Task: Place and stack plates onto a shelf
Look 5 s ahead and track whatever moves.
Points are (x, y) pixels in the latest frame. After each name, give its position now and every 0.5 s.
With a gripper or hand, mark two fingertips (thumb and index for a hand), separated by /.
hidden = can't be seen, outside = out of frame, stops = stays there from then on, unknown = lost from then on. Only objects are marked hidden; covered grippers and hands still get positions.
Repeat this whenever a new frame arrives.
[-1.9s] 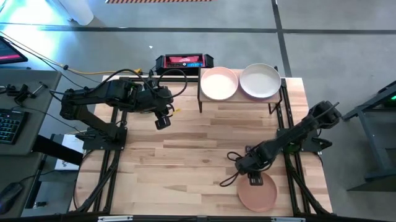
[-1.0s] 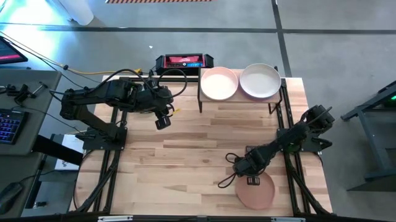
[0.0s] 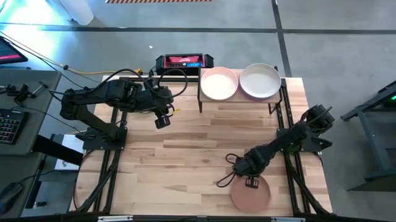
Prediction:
pink plate: (251, 194) (239, 188) (222, 171) (214, 134) (218, 88) (222, 70) (219, 76) (218, 80) stops
robot's left gripper: (170, 99)/(172, 105) (171, 100)/(173, 106) (172, 101)/(173, 107) (168, 99)/(169, 105) (166, 92)/(168, 98) (163, 83)/(165, 88) stops
robot's right gripper: (252, 173)/(252, 173) (245, 169)/(245, 169) (232, 155)/(232, 155) (227, 121)/(227, 121) (233, 79)/(233, 79) (238, 66)/(238, 66) (235, 70)/(235, 70) (234, 72)/(234, 72) stops

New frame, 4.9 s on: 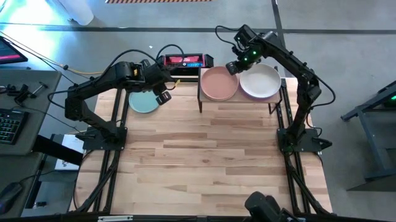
teal plate: (144, 101) (144, 101) (144, 101) (144, 101) (144, 101) (144, 101) (144, 101) (146, 96) (163, 68) (181, 53) (202, 57)
robot's left gripper: (161, 78)/(164, 84) (153, 91)/(155, 96) (150, 104)/(153, 108) (151, 110)/(154, 113) (148, 110)/(151, 113) (149, 111)/(152, 114) (149, 112)/(151, 114) (152, 111)/(152, 111) (162, 92)/(162, 92) (180, 65)/(180, 65) (194, 73)/(194, 73)
robot's right gripper: (233, 73)/(236, 72) (232, 76)/(234, 75) (232, 78)/(234, 77) (231, 78)/(233, 76) (231, 77)/(233, 76) (231, 77)/(233, 76) (230, 76)/(232, 75) (229, 75)/(231, 74) (231, 69)/(234, 68) (235, 53)/(237, 51) (243, 38)/(246, 37)

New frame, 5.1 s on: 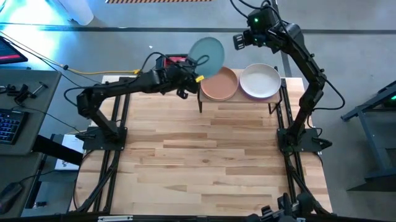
teal plate: (206, 57) (212, 65) (218, 72) (221, 77) (221, 81) stops
robot's left gripper: (197, 75)/(197, 75) (209, 88)/(209, 88) (206, 90)/(206, 90) (208, 90)/(208, 90) (208, 90)/(207, 92) (206, 86)/(204, 89) (205, 90)/(203, 93) (198, 83)/(197, 87) (173, 77)/(175, 81) (148, 79)/(150, 83) (148, 90)/(150, 93)
robot's right gripper: (245, 36)/(248, 35) (243, 37)/(246, 36) (244, 40)/(247, 39) (244, 41)/(247, 39) (244, 41)/(247, 40) (241, 43)/(244, 42) (241, 45)/(244, 44) (235, 55)/(238, 54) (243, 56)/(245, 54) (242, 81)/(243, 79) (242, 99)/(242, 97)

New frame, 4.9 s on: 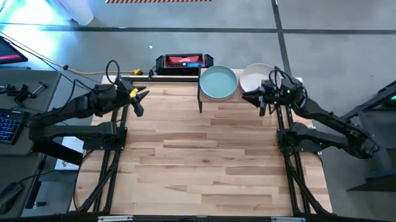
stacked white and purple plates: (260, 81) (259, 83) (258, 85) (257, 94) (259, 103) (261, 97) (259, 93) (259, 90) stops
robot's left gripper: (147, 87)/(150, 90) (155, 97)/(157, 100) (154, 95)/(156, 98) stops
robot's right gripper: (242, 96)/(242, 94) (243, 107)/(242, 105) (243, 103)/(244, 100) (241, 115)/(240, 113) (245, 97)/(247, 96) (249, 87)/(251, 86) (243, 86)/(245, 85) (248, 78)/(250, 78) (248, 71)/(250, 70) (251, 95)/(253, 95) (259, 114)/(261, 113)

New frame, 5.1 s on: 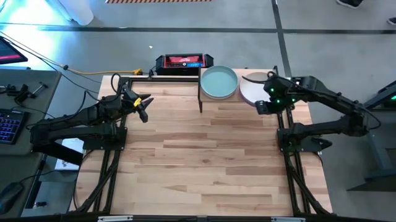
robot's left gripper: (151, 95)/(153, 98) (151, 95)/(153, 98) (151, 95)/(154, 98) (148, 95)/(150, 98) (143, 95)/(145, 98) (143, 96)/(145, 99) (151, 102)/(153, 104) (157, 111)/(157, 112) (159, 117)/(159, 118) stops
robot's right gripper: (261, 113)/(264, 113) (263, 109)/(266, 109) (263, 100)/(266, 100) (253, 96)/(255, 95) (248, 104)/(249, 102) (245, 110)/(246, 108) (244, 114)/(244, 112) (243, 120)/(243, 118) (243, 128)/(243, 126) stops

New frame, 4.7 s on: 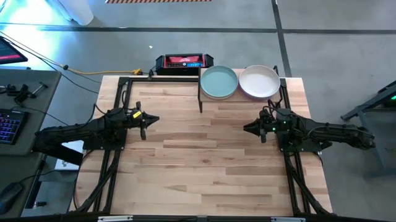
human hand: outside outside outside outside (33, 47)/(30, 51) (97, 24)/(94, 29) (124, 9)/(120, 12) outside outside outside outside

